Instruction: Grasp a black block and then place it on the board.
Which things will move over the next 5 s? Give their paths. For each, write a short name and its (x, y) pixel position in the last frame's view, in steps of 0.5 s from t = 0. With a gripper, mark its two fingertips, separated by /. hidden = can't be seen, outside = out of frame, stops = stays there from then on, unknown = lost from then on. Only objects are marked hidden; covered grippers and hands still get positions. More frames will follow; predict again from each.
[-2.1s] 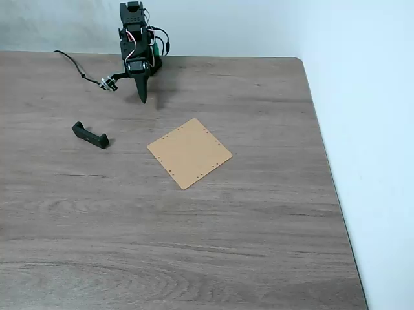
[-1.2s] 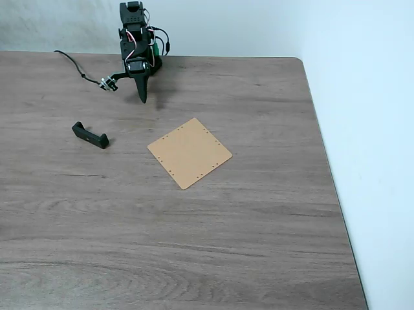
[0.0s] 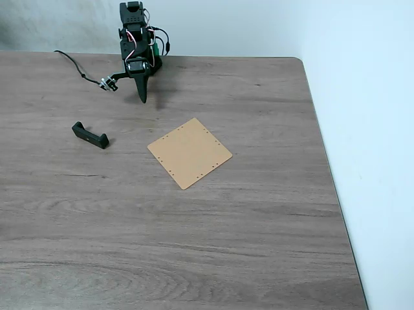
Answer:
gripper: (144, 105)/(144, 105) (144, 105)/(144, 105) (144, 105)/(144, 105) (144, 105)/(144, 105) (135, 101)/(135, 101) (123, 106)/(130, 107) (101, 107)/(111, 109) (94, 120)/(105, 120) (85, 125)/(97, 123) (80, 128)/(91, 126) (74, 134)/(87, 132)

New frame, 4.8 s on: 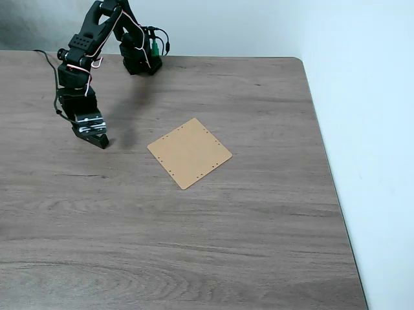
black clamp-shaped block: (90, 136) (90, 136) (89, 136) (85, 139) (85, 135) (120, 131) (168, 132) (179, 139) (184, 143) stops
gripper: (77, 131)/(88, 129) (74, 137)/(86, 135) (73, 139)/(83, 137) (74, 138)/(74, 138) (77, 135)/(77, 135) (119, 132)/(119, 132) (166, 132)/(166, 132) (185, 138)/(185, 138) (189, 141)/(189, 141) (188, 144)/(191, 144) (187, 142)/(195, 144)

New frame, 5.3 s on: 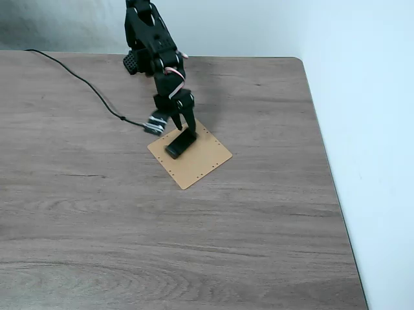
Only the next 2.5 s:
gripper: (183, 133)/(191, 136) (170, 121)/(170, 121) (148, 104)/(148, 104) (143, 98)/(143, 98) (143, 104)/(143, 104) (142, 104)/(142, 104)

